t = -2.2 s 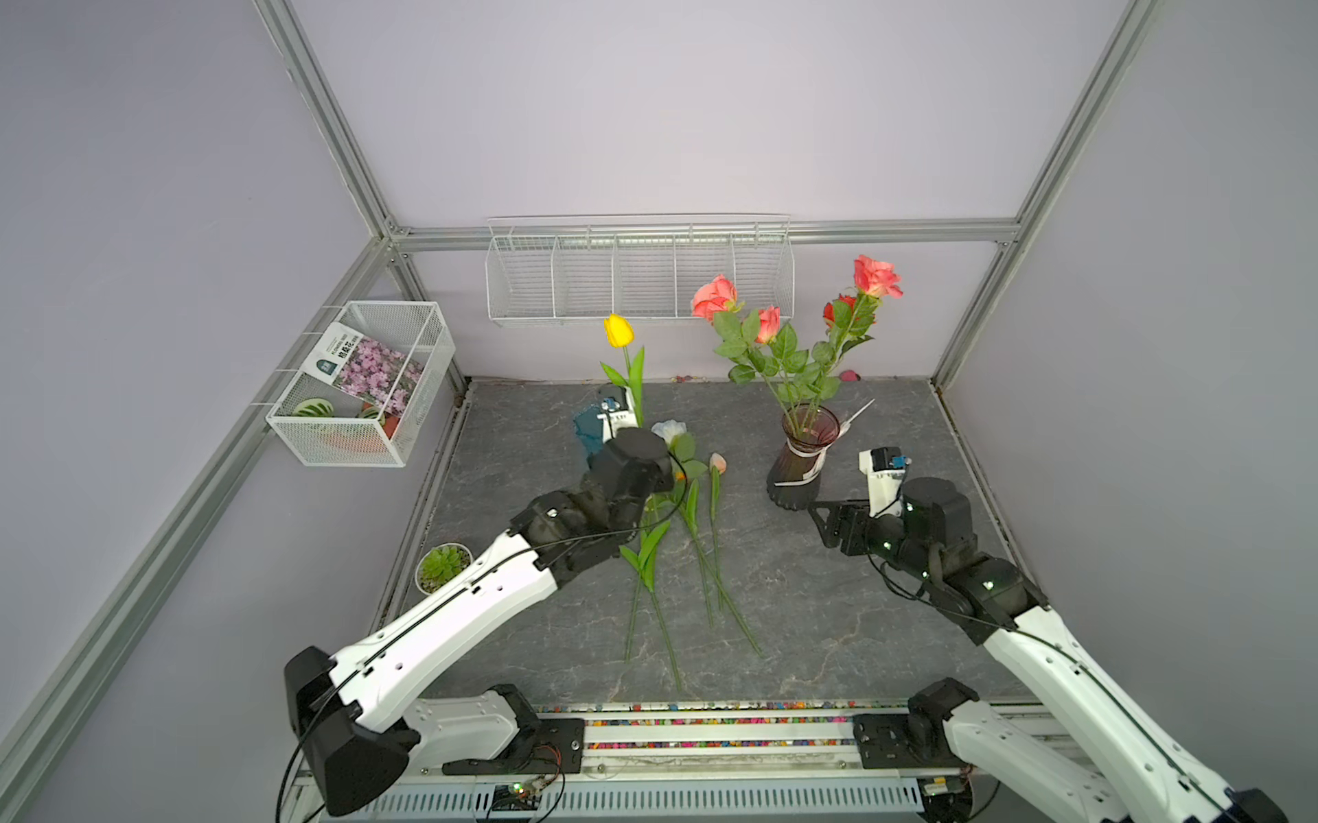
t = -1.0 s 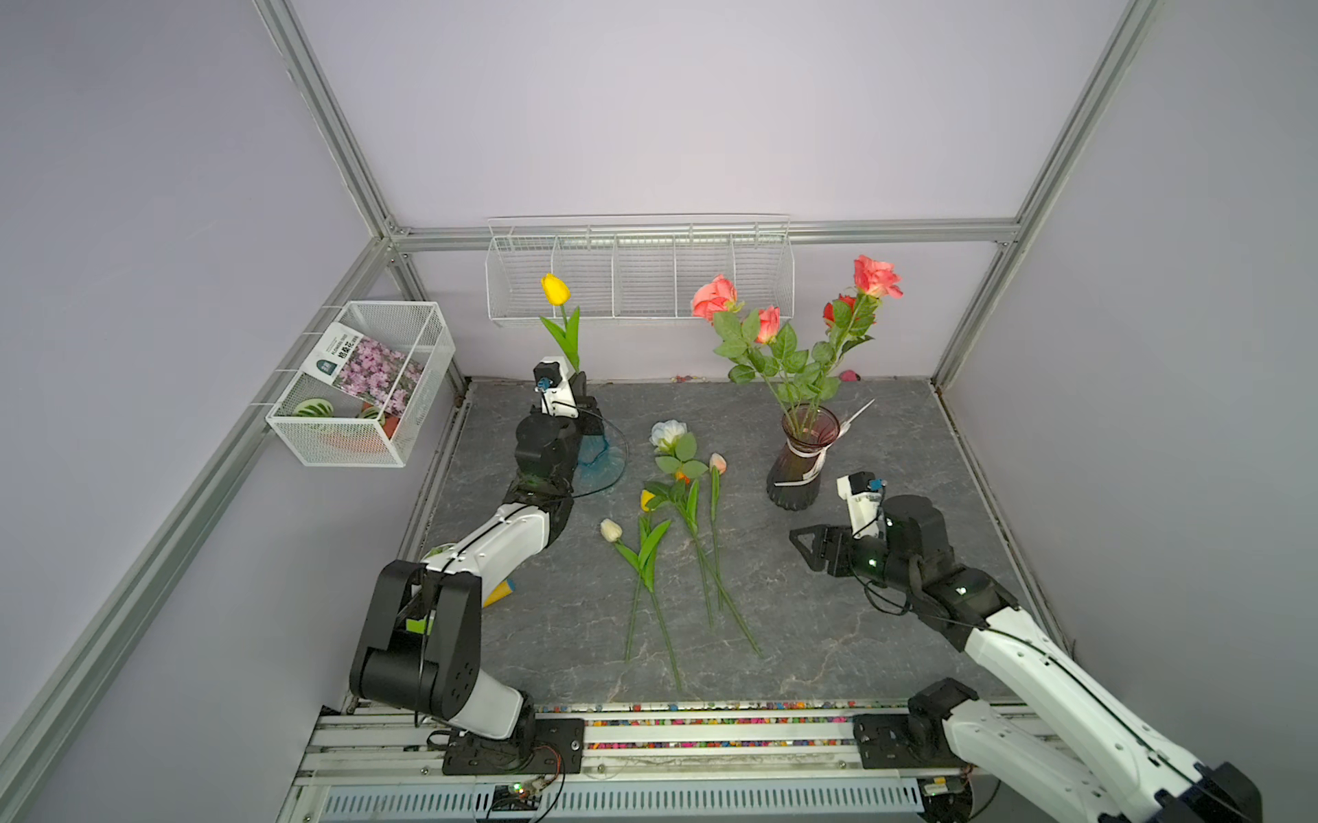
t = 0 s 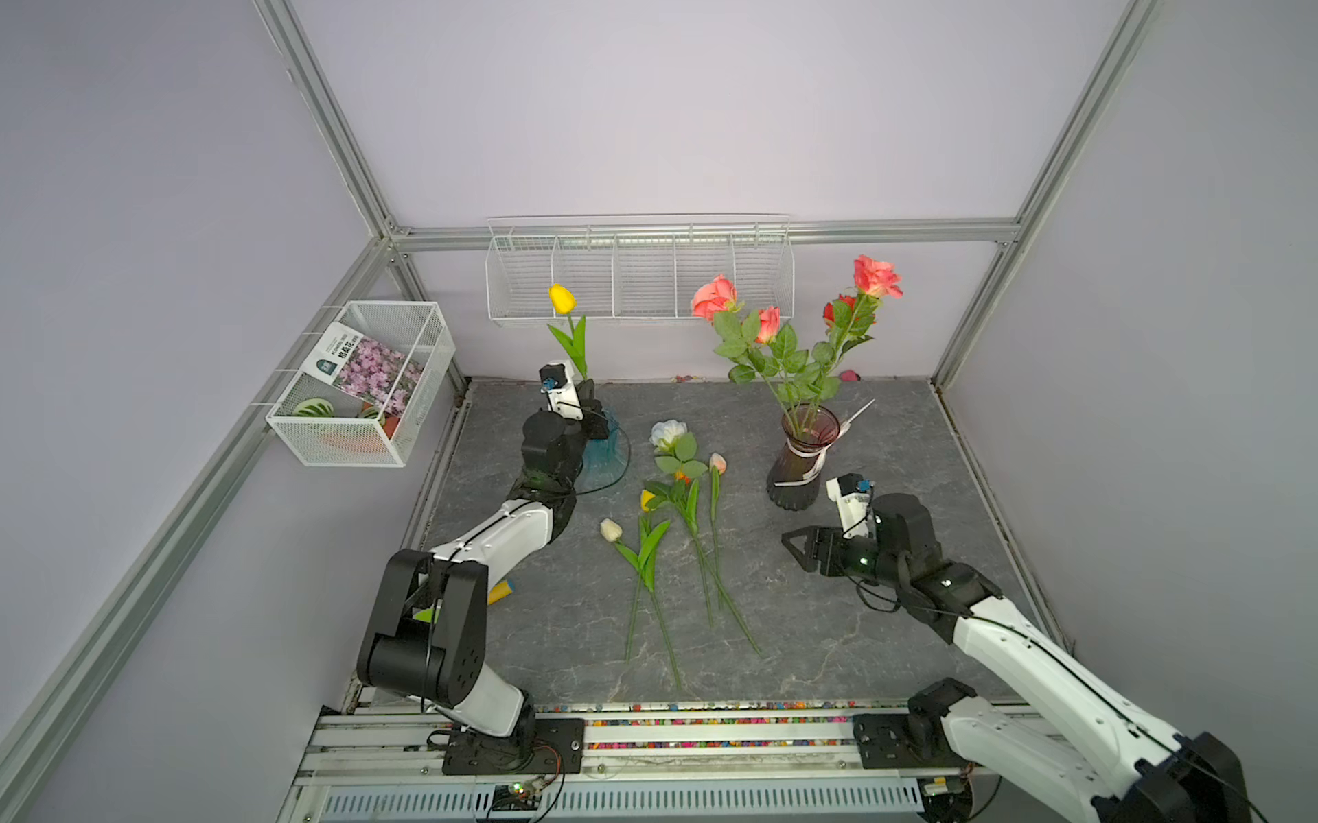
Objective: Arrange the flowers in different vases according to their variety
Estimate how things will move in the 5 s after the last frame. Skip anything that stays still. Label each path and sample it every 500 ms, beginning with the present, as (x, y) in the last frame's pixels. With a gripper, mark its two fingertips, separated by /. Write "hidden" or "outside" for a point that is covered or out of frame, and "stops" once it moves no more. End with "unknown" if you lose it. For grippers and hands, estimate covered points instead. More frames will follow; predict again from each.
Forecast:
yellow tulip: (575, 360) (581, 418) stops
pale blue rose: (692, 506) (692, 506) (692, 506) (692, 506) (691, 504) (695, 471) (731, 370) (825, 264) (883, 228) (855, 288) (823, 346)
robot's left gripper: (589, 382)/(592, 382) (558, 390)/(610, 383) (568, 478)/(612, 457) (570, 537)/(609, 513) (571, 541)/(609, 518) (572, 546)/(610, 522) (574, 550)/(611, 528) (578, 549)/(615, 528) stops
robot's right gripper: (782, 538)/(811, 538) (755, 546)/(784, 542) (710, 551)/(734, 541) (694, 555)/(709, 547) (700, 554)/(702, 553) (705, 530)/(707, 529) (727, 468)/(729, 466) (796, 368)/(799, 366) (828, 329)/(831, 328) (814, 354)/(818, 353) (806, 370)/(839, 367)

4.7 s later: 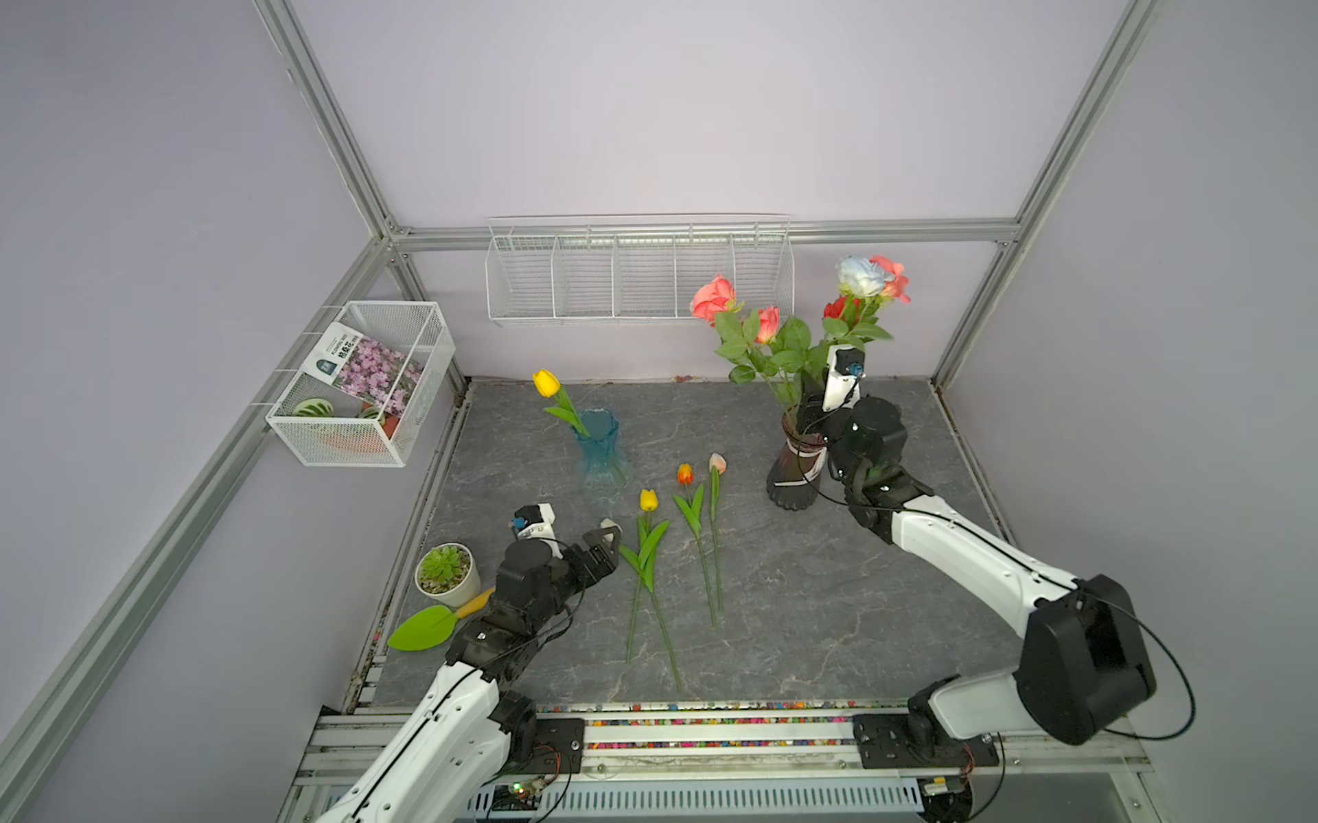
pale blue rose: (838, 342) (809, 350) stops
yellow tulip: (643, 560) (643, 560) (643, 560) (642, 559) (636, 535) (616, 422) (581, 326) (581, 335) (591, 409) (593, 432) (595, 436)
robot's left gripper: (580, 552)/(617, 531) (591, 574)/(629, 554) (619, 586)/(649, 578) (630, 584)/(646, 581) (640, 577)/(643, 576) (634, 471)/(637, 471) (579, 356)/(582, 356) (588, 368)/(591, 368) (570, 390)/(605, 386) (557, 402)/(606, 392) (578, 496)/(622, 476)
robot's right gripper: (802, 372)/(823, 370) (811, 390)/(848, 387) (805, 481)/(839, 476) (809, 492)/(843, 486) (815, 494)/(849, 488) (809, 507)/(842, 502) (810, 521)/(841, 516) (812, 531)/(844, 527) (808, 535)/(839, 530) (805, 538)/(835, 535) (800, 551)/(832, 547)

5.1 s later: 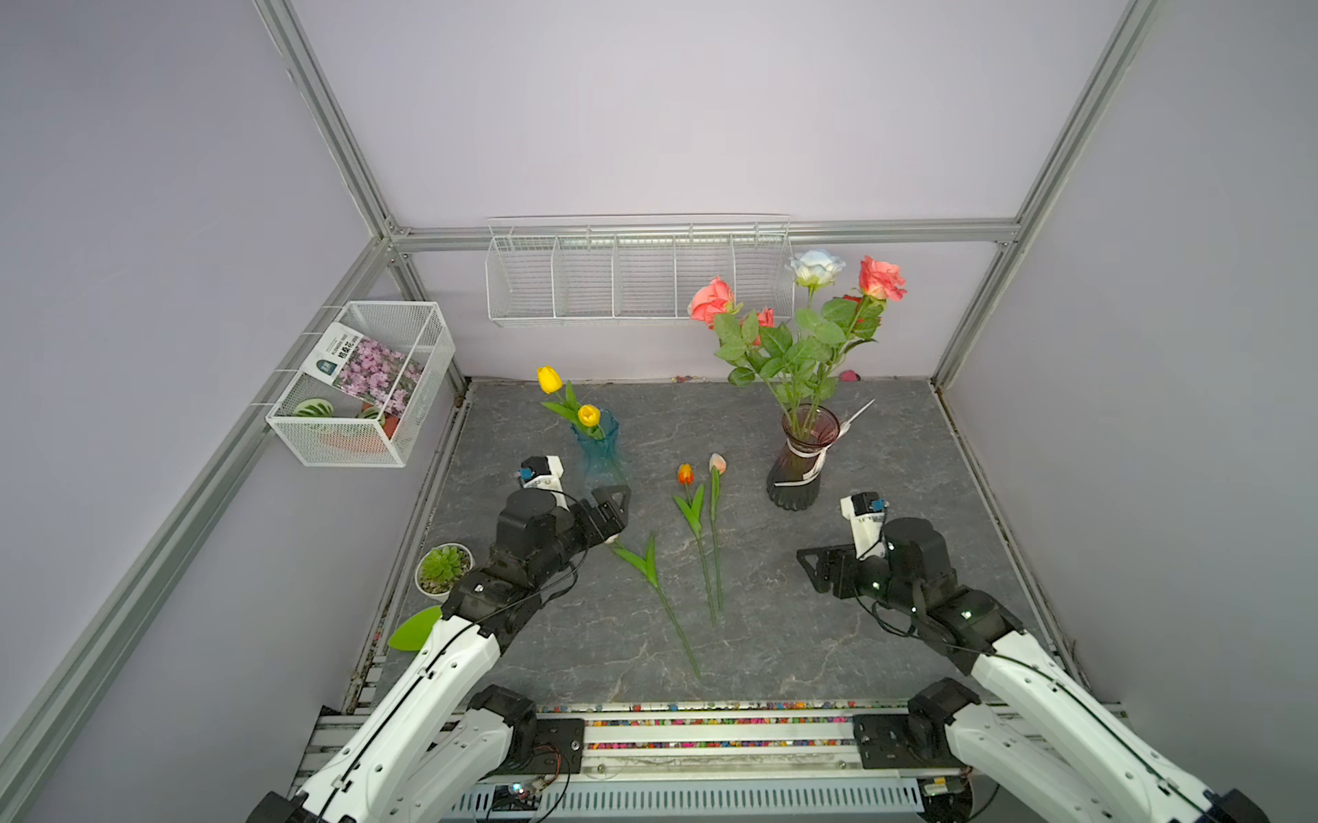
yellow tulip: (595, 436) (595, 436) (595, 436) (595, 436) (595, 436) (595, 434) (594, 424) (586, 429) (579, 436) (576, 435) (568, 434)
white tulip: (651, 584) (651, 584) (651, 584) (651, 584) (651, 583) (649, 559) (628, 461) (610, 375) (591, 339) (576, 354) (579, 407)
robot's left gripper: (587, 510)/(628, 490) (614, 577)/(647, 553) (640, 595)/(668, 574) (659, 602)/(681, 588) (656, 592)/(664, 587) (658, 581)/(660, 580) (649, 495)/(652, 494) (609, 388)/(612, 388) (589, 344)/(592, 344) (580, 369)/(583, 369) (560, 386)/(599, 381)
robot's right gripper: (798, 554)/(833, 550) (785, 563)/(827, 557) (790, 568)/(834, 562) (792, 566)/(836, 559) (792, 566)/(836, 559) (792, 566)/(836, 559) (792, 566)/(836, 559) (788, 567)/(832, 560) (782, 565)/(826, 559) (777, 563)/(821, 556) (761, 553)/(804, 546)

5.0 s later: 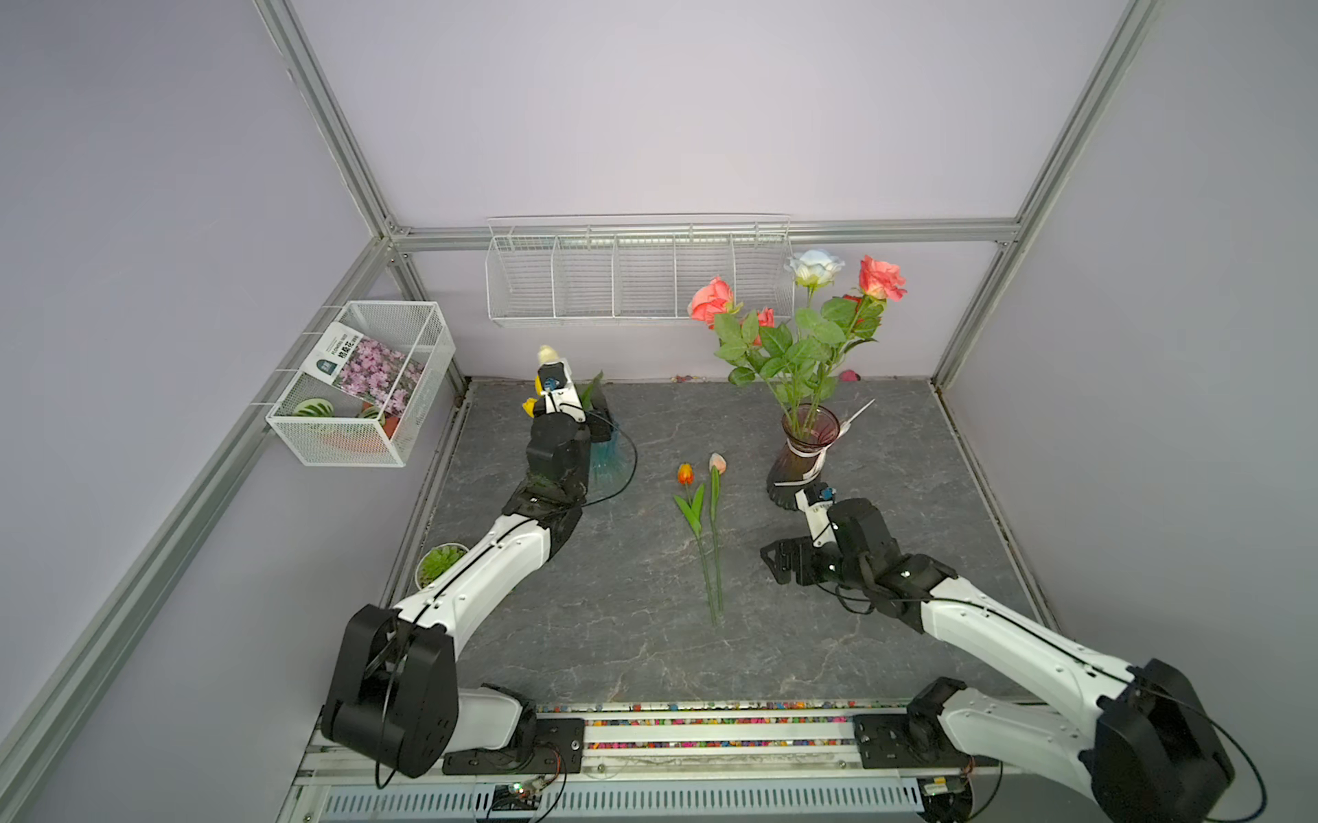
white tulip: (579, 407) (614, 409) stops
pale pink tulip: (717, 523) (717, 523) (717, 523) (716, 522) (708, 509) (674, 418) (617, 330) (595, 345) (604, 402) stops
robot's left gripper: (560, 386)/(599, 381) (553, 388)/(608, 382) (559, 496)/(601, 481) (560, 516)/(602, 499) (559, 524)/(600, 507) (553, 539)/(592, 518) (553, 544)/(591, 522) (554, 543)/(591, 522) (554, 543)/(592, 521) (577, 544)/(614, 520) (616, 553)/(655, 528)
robot's right gripper: (761, 553)/(804, 546) (725, 527)/(764, 518) (710, 534)/(730, 529) (707, 530)/(716, 527) (709, 520)/(710, 520) (672, 441)/(673, 441) (610, 343)/(611, 342) (589, 356)/(591, 356) (587, 400)/(604, 391) (633, 393)/(667, 373) (712, 488)/(762, 462)

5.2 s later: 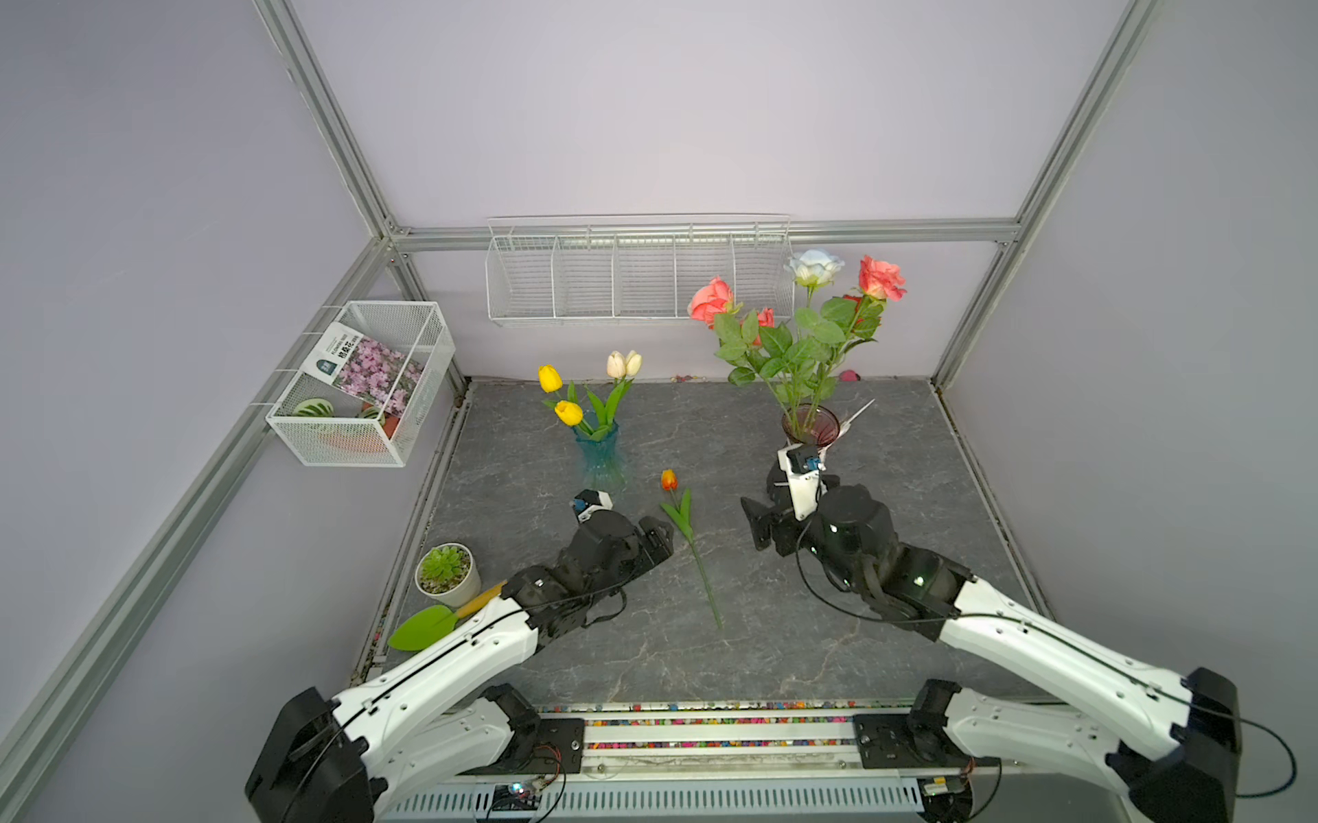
orange tulip: (688, 535) (688, 535) (688, 535) (686, 536) (685, 482) (654, 384) (606, 320) (582, 334) (594, 404) stops
robot's left gripper: (631, 554)/(670, 528) (668, 559)/(697, 536) (684, 560)/(703, 548) (693, 554)/(698, 552) (690, 523)/(692, 523) (680, 426)/(683, 426) (599, 351)/(602, 351) (590, 367)/(593, 367) (566, 366)/(599, 365) (502, 348)/(572, 351) (510, 481)/(565, 473)
robot's right gripper: (743, 500)/(795, 478) (817, 525)/(875, 516) (817, 525)/(875, 517) (817, 526)/(874, 517) (817, 525)/(875, 516) (817, 526)/(874, 517) (817, 528)/(874, 519) (816, 528)/(873, 519) (816, 527)/(873, 518) (814, 526)/(871, 517) (837, 515)/(899, 510)

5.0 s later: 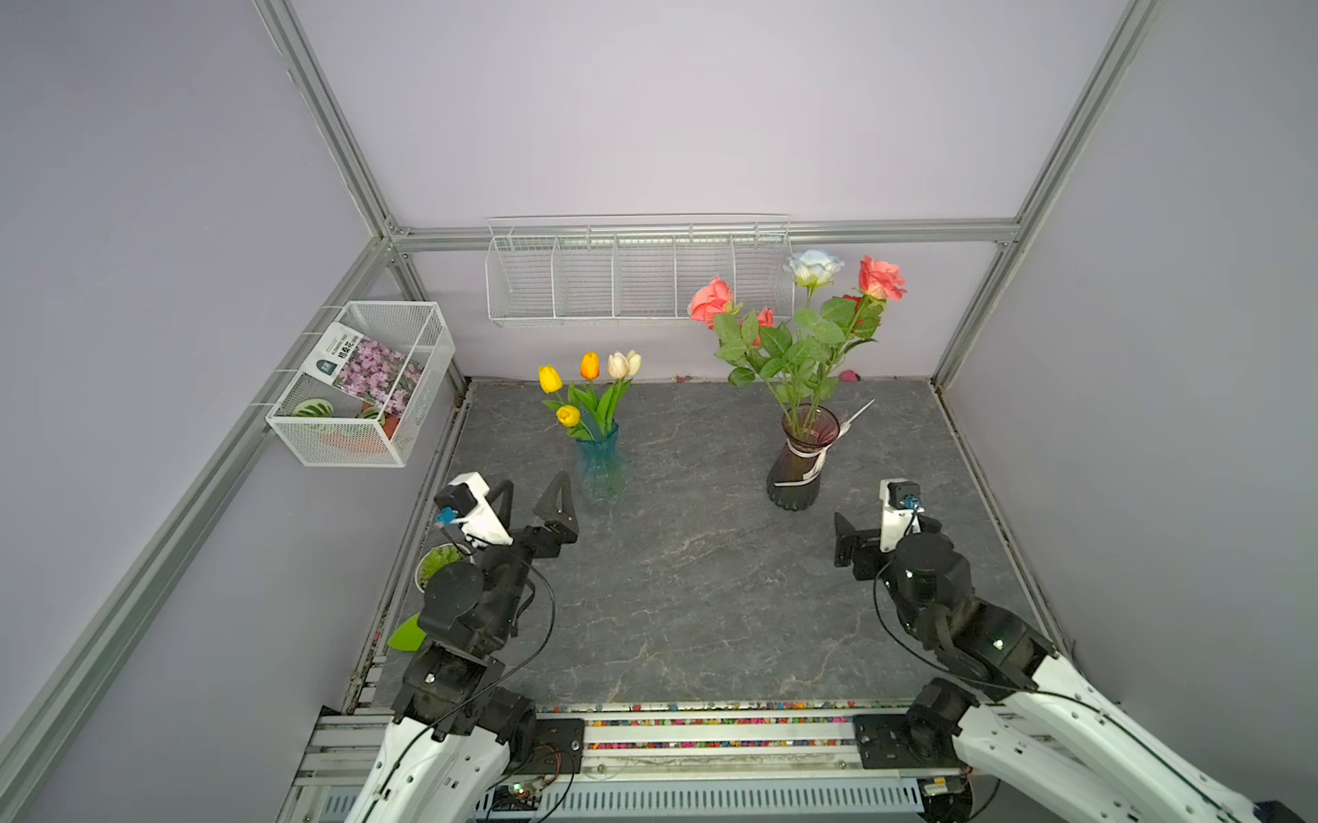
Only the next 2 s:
robot's left gripper: (510, 481)/(565, 473) (478, 521)/(529, 496) (483, 514)/(533, 497) (499, 497)/(549, 489) (504, 487)/(555, 483)
robot's right gripper: (837, 515)/(899, 510) (874, 512)/(932, 522) (874, 507)/(928, 519) (861, 492)/(913, 499) (857, 488)/(909, 493)

